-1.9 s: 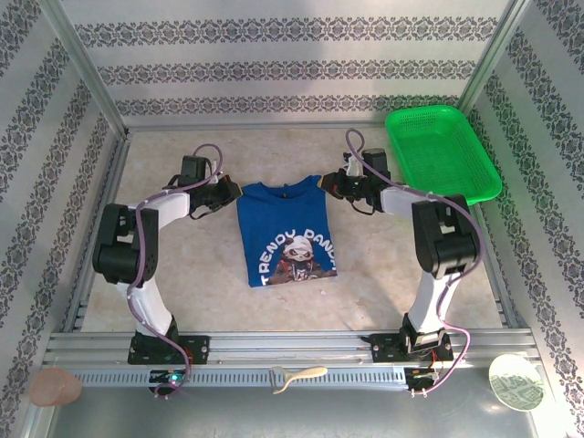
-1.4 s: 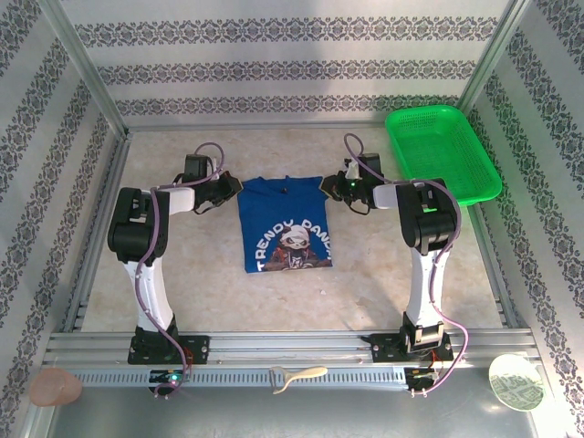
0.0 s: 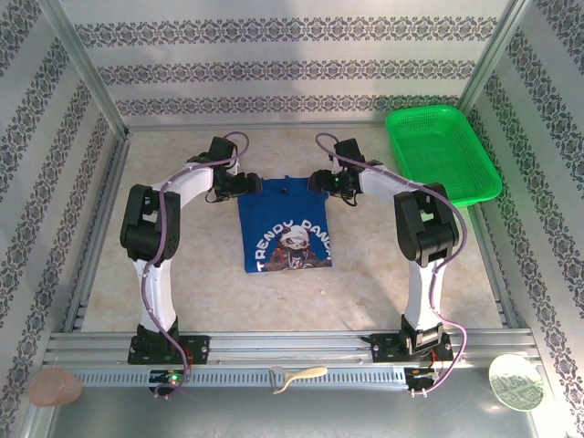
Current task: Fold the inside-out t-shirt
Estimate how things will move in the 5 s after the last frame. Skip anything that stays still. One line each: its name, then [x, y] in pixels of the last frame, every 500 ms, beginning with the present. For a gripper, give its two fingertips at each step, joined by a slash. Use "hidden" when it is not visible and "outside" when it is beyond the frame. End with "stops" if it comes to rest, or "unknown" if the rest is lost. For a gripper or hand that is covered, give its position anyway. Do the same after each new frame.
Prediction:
blue t-shirt with panda print: [286, 224] [286, 224] [286, 224] [287, 224] [287, 224] [288, 223] [286, 209] [286, 177] [288, 172] [289, 205] [290, 217]
robot's left gripper: [234, 196]/[256, 191] [237, 198]/[260, 193] [247, 199]/[264, 194] [255, 199]/[263, 197] [257, 196]/[265, 191] [267, 193]/[267, 193] [261, 174]/[261, 174] [261, 158]/[261, 158] [264, 113]/[264, 113] [263, 220]/[264, 220] [261, 203]/[262, 203]
robot's right gripper: [314, 187]/[334, 191] [309, 189]/[329, 194] [302, 189]/[318, 194] [307, 192]/[314, 195] [311, 193]/[313, 194] [310, 192]/[311, 192] [314, 178]/[315, 178] [319, 165]/[319, 166] [321, 116]/[321, 117] [319, 232]/[320, 232] [322, 201]/[323, 201]

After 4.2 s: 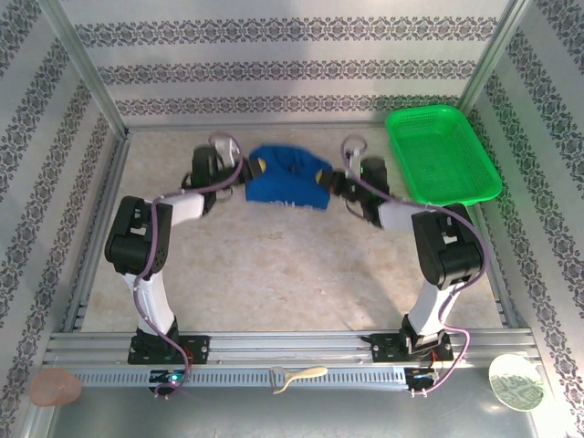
blue t-shirt with panda print: [288, 178] [289, 223] [290, 213] [270, 210] [265, 210] [268, 208] stops
robot's left gripper: [263, 164]/[263, 164] [261, 213]/[262, 213] [259, 206]/[259, 206] [237, 201]/[258, 195] [233, 179]/[254, 174] [244, 196]/[263, 188] [241, 190]/[259, 182] [246, 214]/[263, 205] [216, 185]/[241, 178] [220, 214]/[245, 205] [225, 222]/[249, 212]
robot's right gripper: [317, 175]/[318, 176] [322, 224]/[322, 224] [319, 200]/[320, 200] [325, 186]/[336, 193] [300, 198]/[303, 199] [293, 215]/[295, 216] [298, 170]/[300, 172] [299, 180]/[302, 184] [299, 179]/[305, 183] [288, 208]/[295, 211] [292, 215]/[298, 218]

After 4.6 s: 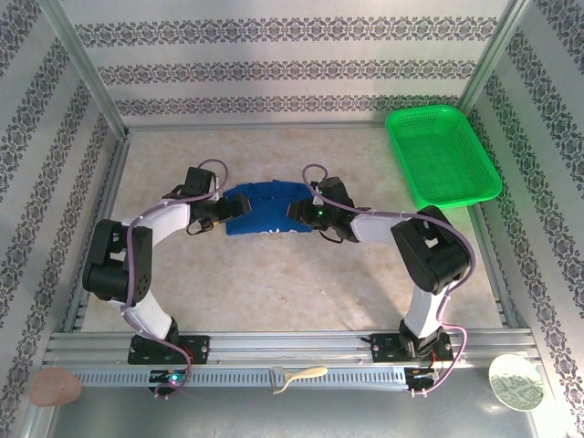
blue t-shirt with panda print: [270, 208] [271, 208] [272, 208] [272, 208] [242, 193] [203, 174] [190, 169] stops
robot's left gripper: [220, 218]/[246, 209] [226, 222]/[247, 212] [228, 220]/[243, 210] [245, 222]/[253, 218] [219, 199]/[220, 199] [176, 178]/[177, 177] [144, 165]/[172, 160] [111, 160]/[140, 147] [140, 171]/[174, 162] [174, 227]/[204, 225] [178, 212]/[209, 214]
robot's right gripper: [290, 212]/[296, 215] [292, 216]/[298, 219] [294, 215]/[299, 218] [294, 216]/[300, 219] [313, 193]/[322, 198] [345, 219]/[358, 224] [348, 232]/[365, 238] [359, 214]/[387, 222] [381, 202]/[415, 210] [389, 210]/[422, 214] [379, 199]/[410, 200]

